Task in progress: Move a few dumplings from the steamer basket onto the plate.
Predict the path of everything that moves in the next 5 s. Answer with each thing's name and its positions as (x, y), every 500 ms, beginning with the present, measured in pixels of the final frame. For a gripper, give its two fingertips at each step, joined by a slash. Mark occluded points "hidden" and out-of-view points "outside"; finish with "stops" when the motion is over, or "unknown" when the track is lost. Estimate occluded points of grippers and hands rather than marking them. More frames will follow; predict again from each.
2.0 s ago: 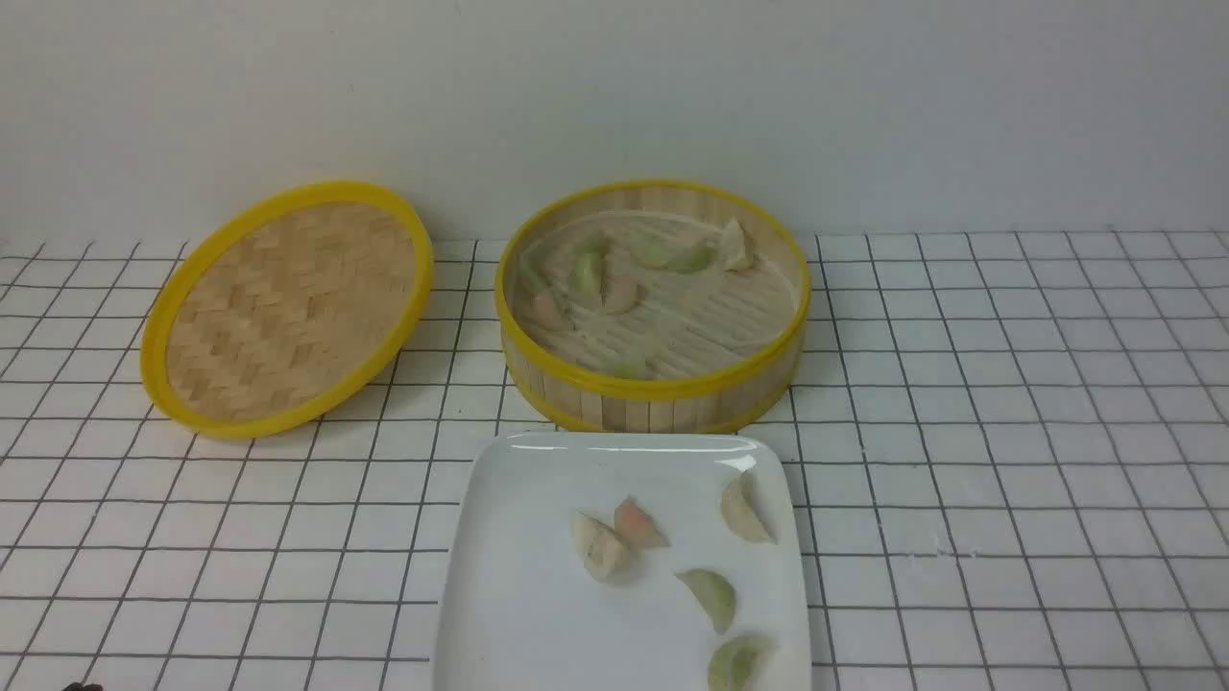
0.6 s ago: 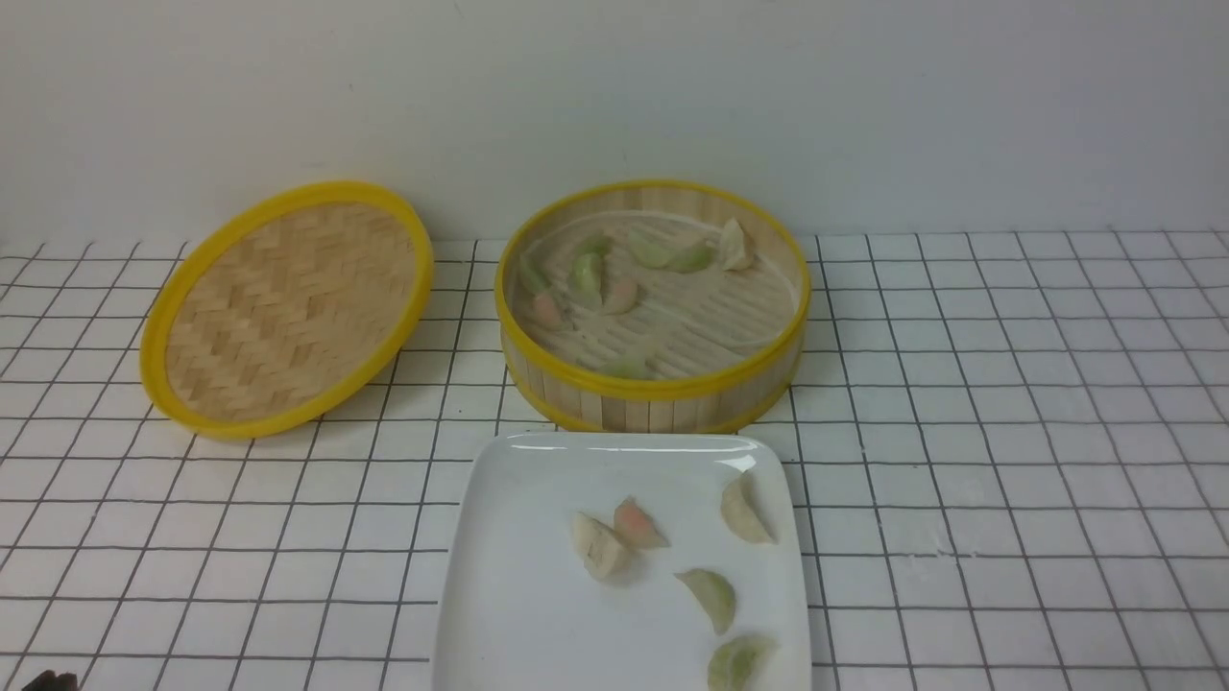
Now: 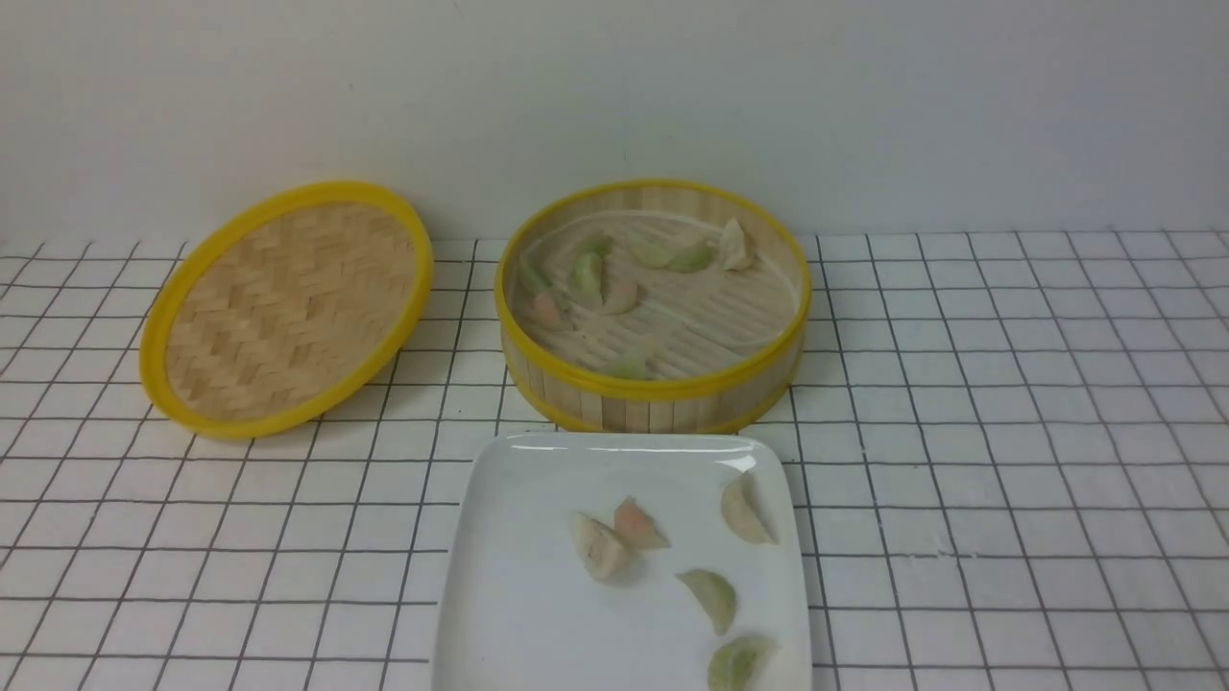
pink dumpling: (549, 309) (549, 309) (549, 309) hidden hidden hidden (547, 330) (546, 335) stops
robot's left gripper: outside (232, 410)/(232, 410) (461, 305)/(461, 305) (548, 266)/(565, 270) (541, 287)/(591, 302) (603, 325)/(616, 330) (560, 296)/(571, 301) (525, 312)/(576, 344) (580, 321)/(581, 321) (605, 279)/(611, 282) (519, 297)/(565, 308)

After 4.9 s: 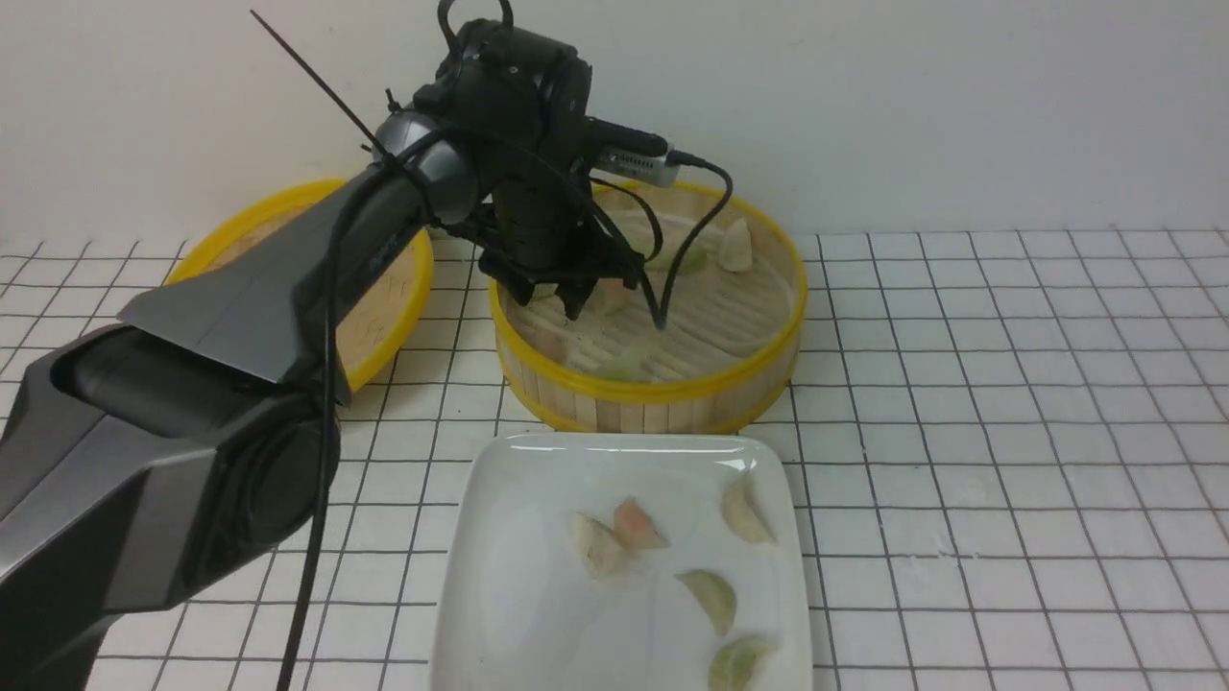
pink dumpling: (547, 344) (553, 344) (550, 344) (538, 351) (544, 540) (553, 673) (555, 676) stops
green dumpling: (626, 370) (626, 370) (626, 370) (626, 370) (626, 370) (626, 370) (626, 370) (604, 359) (546, 327) stops
robot's left gripper: (531, 294)/(572, 306) (548, 334)/(593, 343) (554, 339)/(575, 344) (577, 235)/(601, 240) (525, 613)/(549, 623) (559, 473)/(619, 501) (612, 339)/(663, 356) (632, 355)/(641, 358) (601, 219)/(601, 219) (558, 269)/(591, 289) (534, 299)/(577, 331)
robot's right gripper: outside outside outside outside (1199, 473)/(1200, 473) (1158, 467)/(1158, 467) (1155, 471)/(1155, 471) (1156, 479)/(1156, 479) (1188, 475)/(1189, 475) (1205, 476)/(1206, 475) (1207, 475)/(1207, 475)

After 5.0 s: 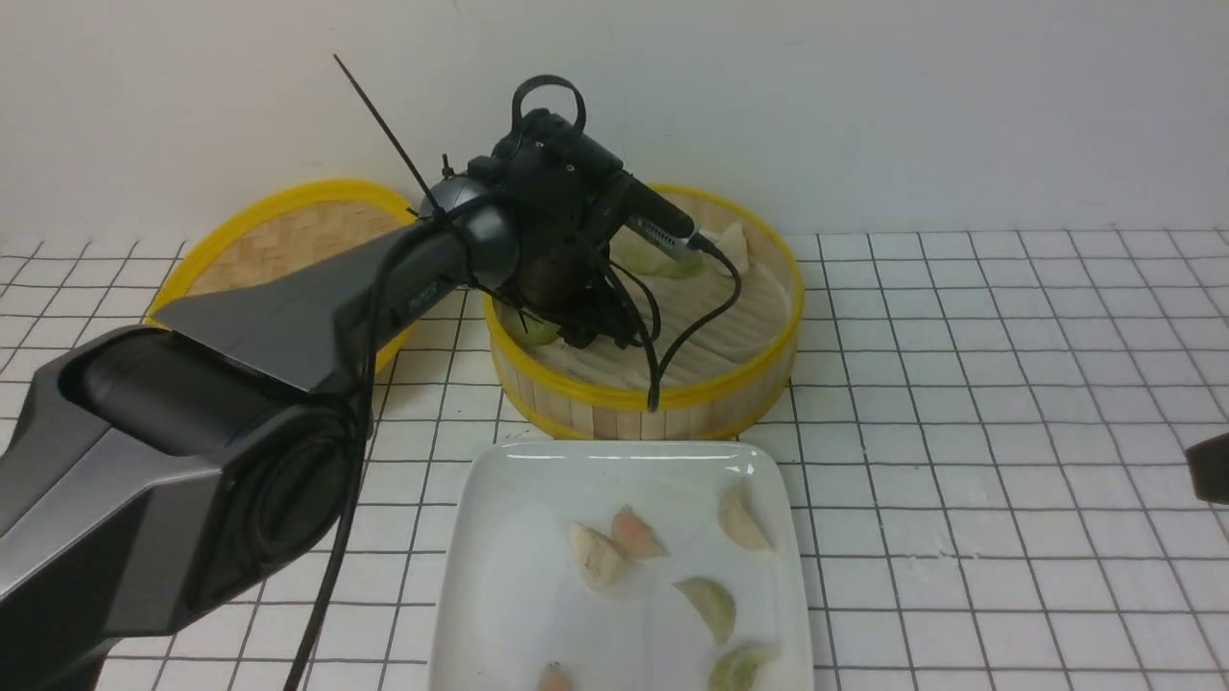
green dumpling: (538, 328) (537, 313) (546, 279) (530, 452) (520, 592) (532, 597) stops
robot's left gripper: (534, 299)/(577, 331) (556, 323)/(579, 334) (554, 188)/(582, 198) (499, 532)/(527, 541) (509, 549)/(571, 570) (508, 341)/(508, 341) (212, 396)/(212, 396) (156, 423)/(156, 423) (135, 438)/(135, 438) (54, 674)/(54, 674) outside
robot's right gripper: (1207, 475)/(1207, 475) (1207, 475)/(1207, 475) (1203, 474)/(1203, 474) (1203, 474)/(1203, 474) outside outside outside outside outside outside outside

